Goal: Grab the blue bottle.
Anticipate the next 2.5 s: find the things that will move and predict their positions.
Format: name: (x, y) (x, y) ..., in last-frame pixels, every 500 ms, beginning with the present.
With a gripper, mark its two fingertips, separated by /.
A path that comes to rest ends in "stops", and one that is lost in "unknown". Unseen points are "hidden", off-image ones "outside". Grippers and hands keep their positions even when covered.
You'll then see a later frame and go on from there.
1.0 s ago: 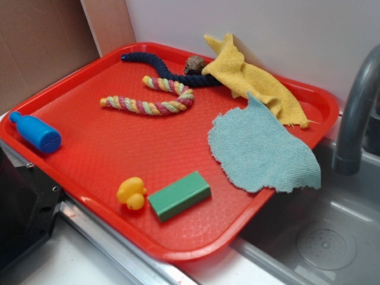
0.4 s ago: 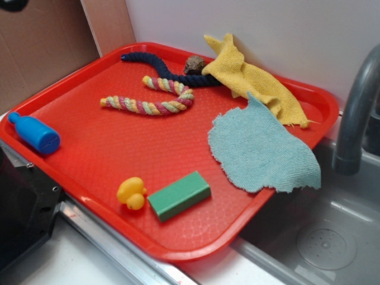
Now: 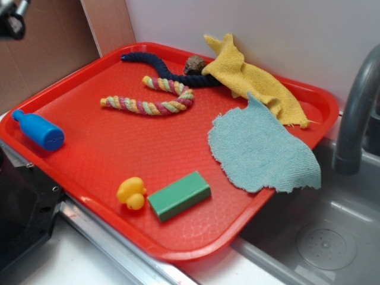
blue bottle: (40, 131) (39, 131) (37, 132) (43, 128) (55, 109) (50, 82)
robot's right gripper: outside/(11, 34) outside/(43, 77) (6, 123)/(53, 104) (26, 139)/(70, 125) (46, 123)/(81, 122) (53, 94)/(78, 99)

